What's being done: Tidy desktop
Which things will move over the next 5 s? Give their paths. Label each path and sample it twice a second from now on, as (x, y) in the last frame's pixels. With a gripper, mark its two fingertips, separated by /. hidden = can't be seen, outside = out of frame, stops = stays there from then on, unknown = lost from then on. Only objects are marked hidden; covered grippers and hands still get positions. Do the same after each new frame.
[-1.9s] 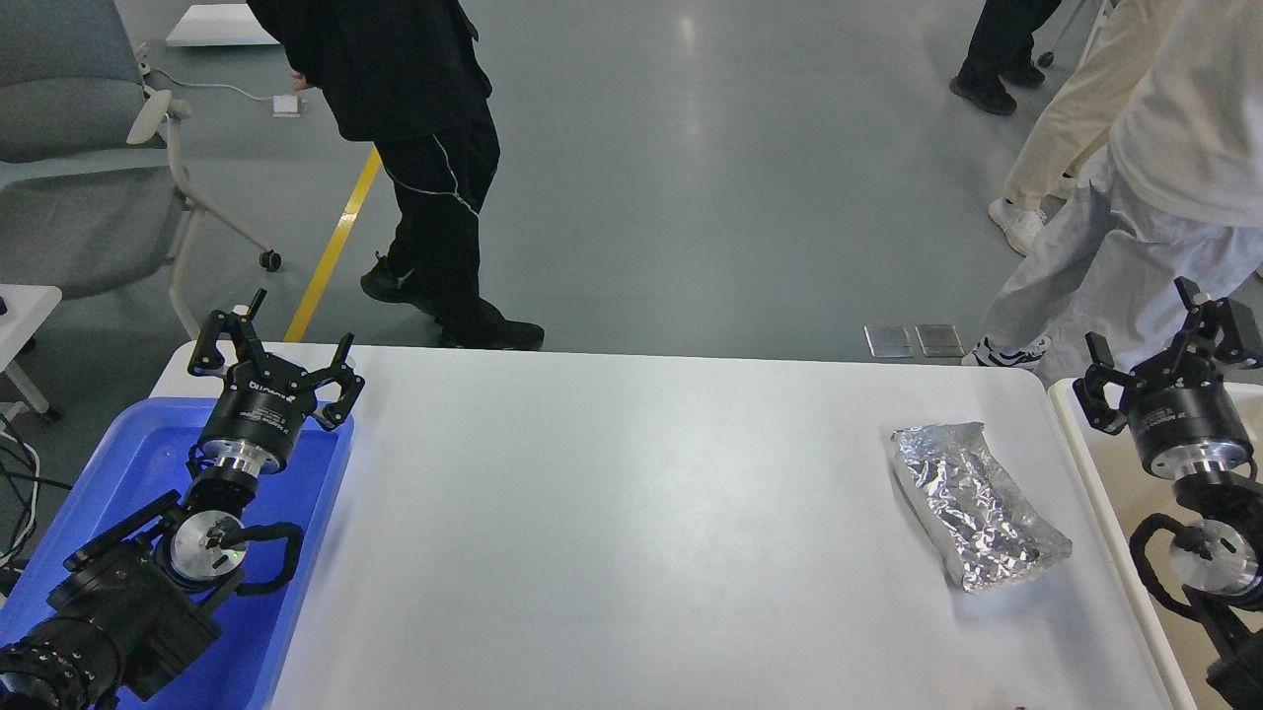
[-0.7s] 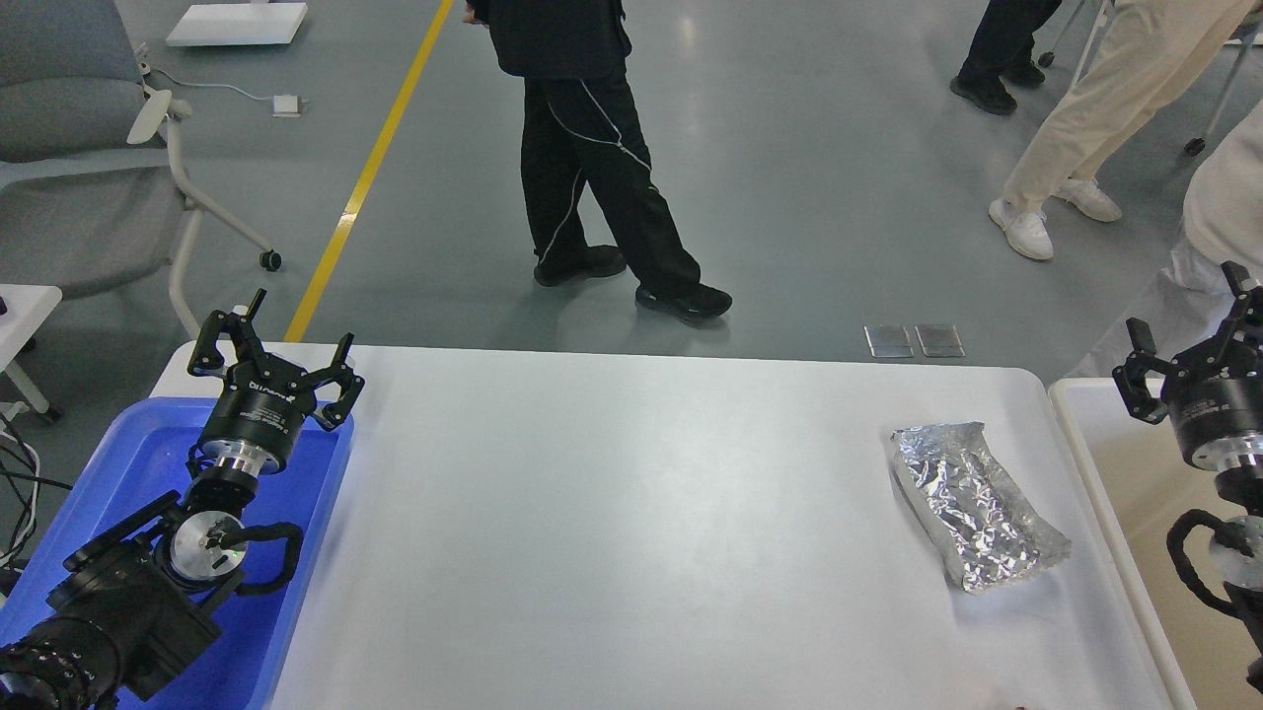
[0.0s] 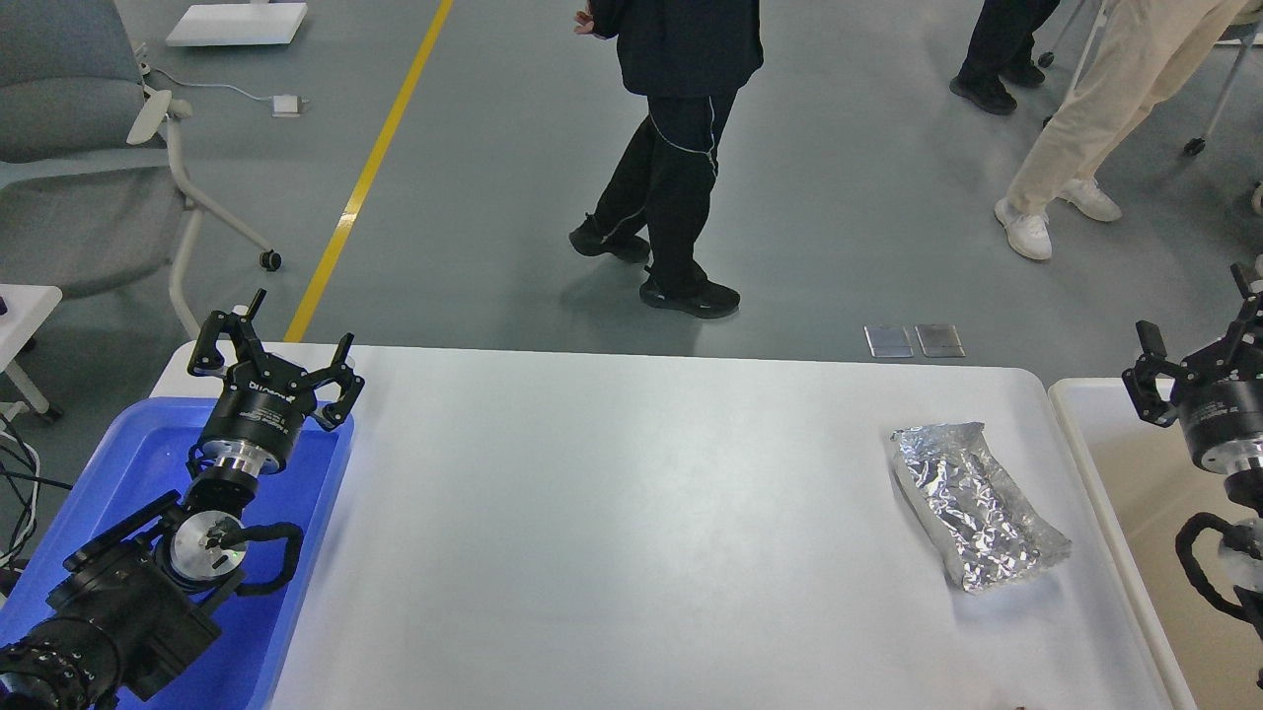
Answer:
silver foil bag: (975, 507) (975, 507) (975, 507) (975, 507) (975, 507) (975, 507) (975, 507) (974, 507) (969, 507) (968, 499) (977, 458)
robot's right gripper: (1253, 264)/(1165, 314) (1253, 267)/(1166, 318) (1183, 230)/(1160, 296) (1054, 310)/(1117, 325) (994, 411)/(1058, 385) (961, 461)/(1019, 430) (975, 480)/(1029, 457) (980, 491)/(1027, 471) (996, 499)/(997, 499) (999, 504)/(999, 504) (1004, 454)/(1004, 454)

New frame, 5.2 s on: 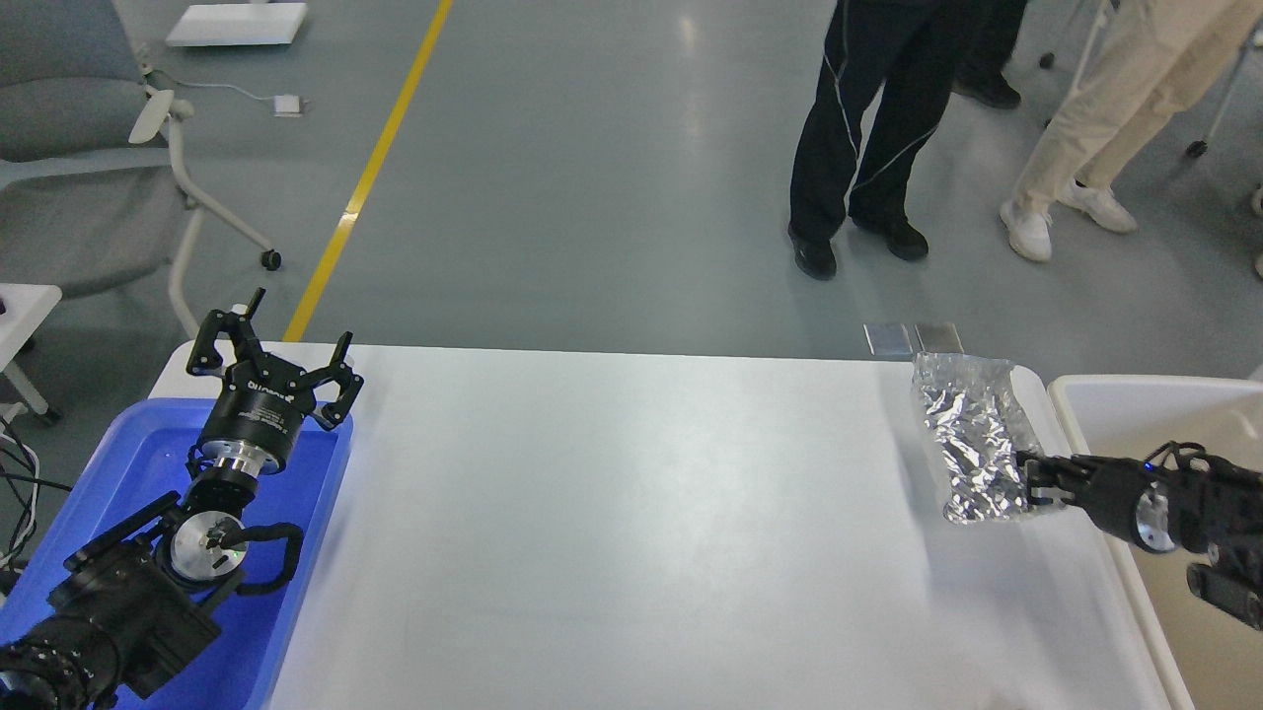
silver foil bag: (981, 440) (1078, 324) (1179, 234) hidden hidden hidden (1247, 546) (1231, 558) hidden hidden hidden
robot's right gripper: (1018, 424)/(1018, 424) (1091, 313)/(1091, 313) (1169, 236)/(1169, 236) outside outside outside outside outside outside outside outside/(1256, 176)

